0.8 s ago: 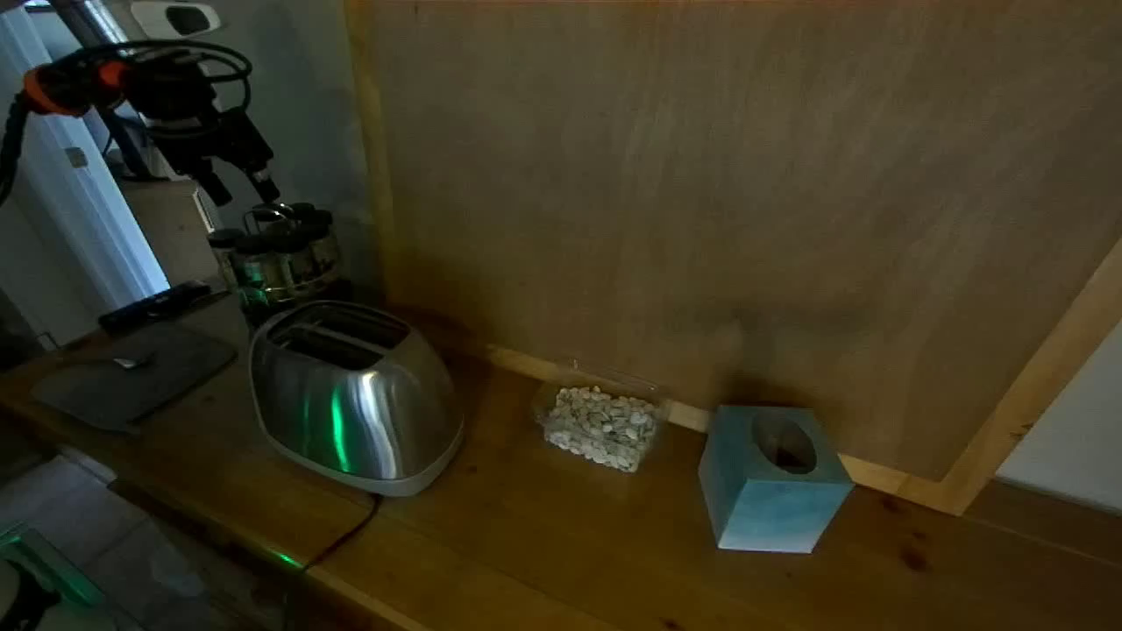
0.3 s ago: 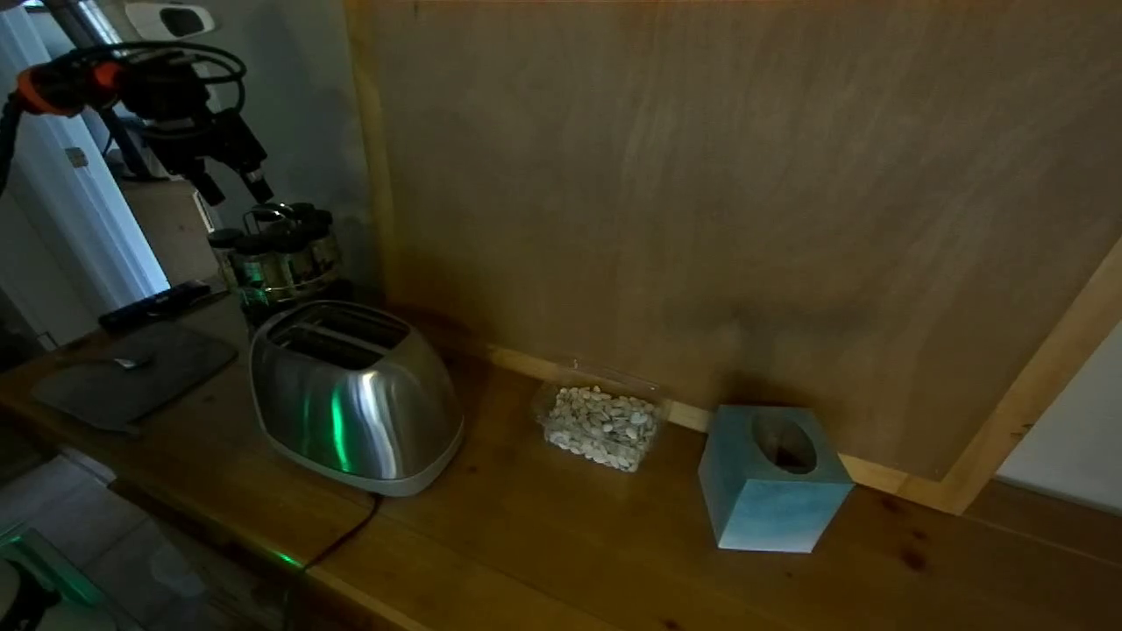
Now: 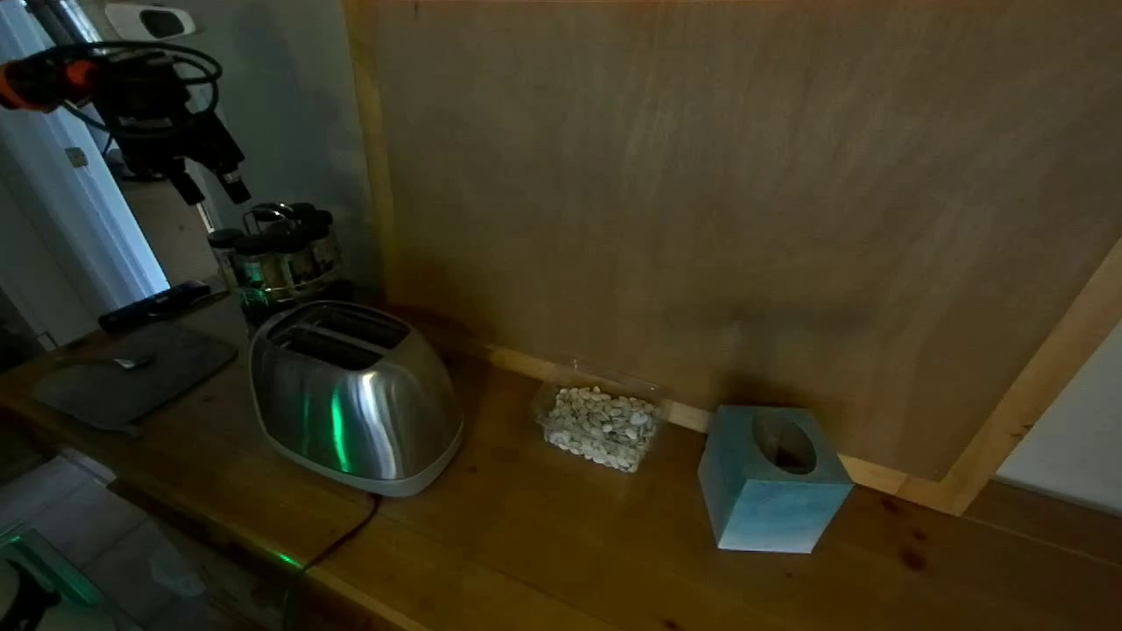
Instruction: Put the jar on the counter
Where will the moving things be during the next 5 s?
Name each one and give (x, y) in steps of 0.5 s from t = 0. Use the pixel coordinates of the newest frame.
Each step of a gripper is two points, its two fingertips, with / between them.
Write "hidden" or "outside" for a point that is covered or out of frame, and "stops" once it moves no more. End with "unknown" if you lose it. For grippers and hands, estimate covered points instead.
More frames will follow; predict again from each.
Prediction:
glass spice jar with black lid: (233, 259) (233, 259) (233, 259) (233, 259) (233, 259) (233, 259) (233, 259) (236, 259) (237, 254) (235, 247) (229, 235)
gripper: (243, 199)/(201, 201) (222, 214)/(182, 205) (224, 230)/(188, 215) (223, 237)/(191, 221) (217, 243)/(193, 225) (213, 248)/(199, 234) (223, 245)/(210, 234) (225, 250)/(218, 244) (225, 249)/(218, 243) (226, 234)/(219, 229) (221, 222)/(214, 218)

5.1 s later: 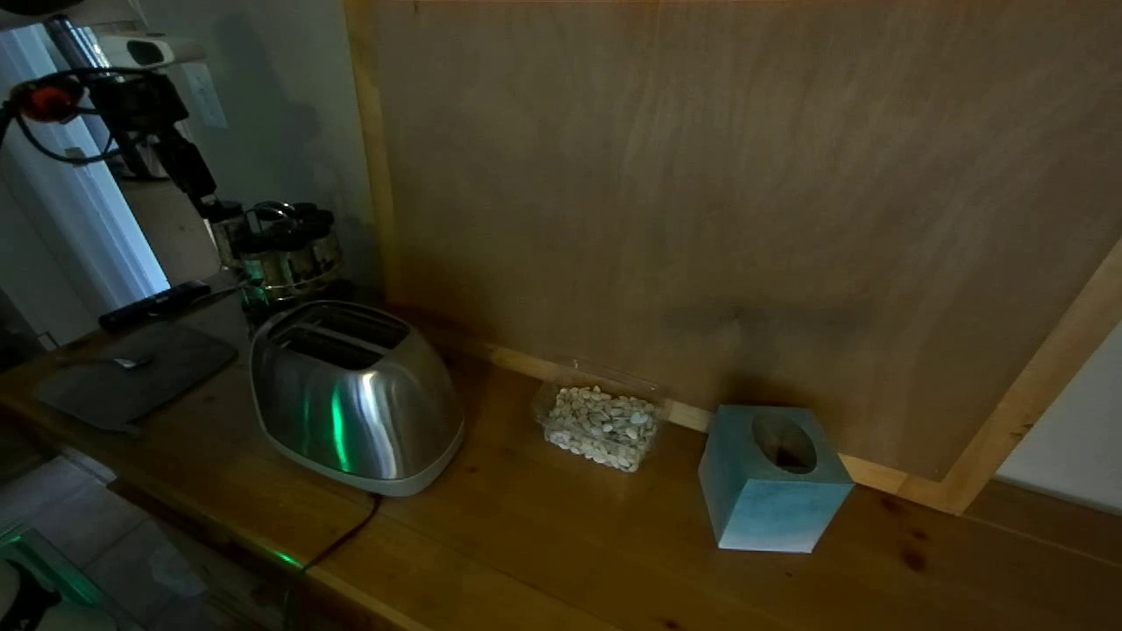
glass spice jar with black lid: (228, 231) (212, 217) (189, 217) (173, 231) (160, 246) (167, 267) (160, 292) (146, 315) (136, 330) stops
gripper: (221, 219)/(212, 215) (204, 202)/(192, 200) (182, 200)/(164, 200) (158, 217)/(133, 218) (161, 226)/(134, 227) (174, 250)/(146, 252) (167, 276)/(137, 280) (159, 295)/(126, 301) (148, 308)/(114, 316) (158, 306)/(95, 321) (160, 295)/(92, 311)

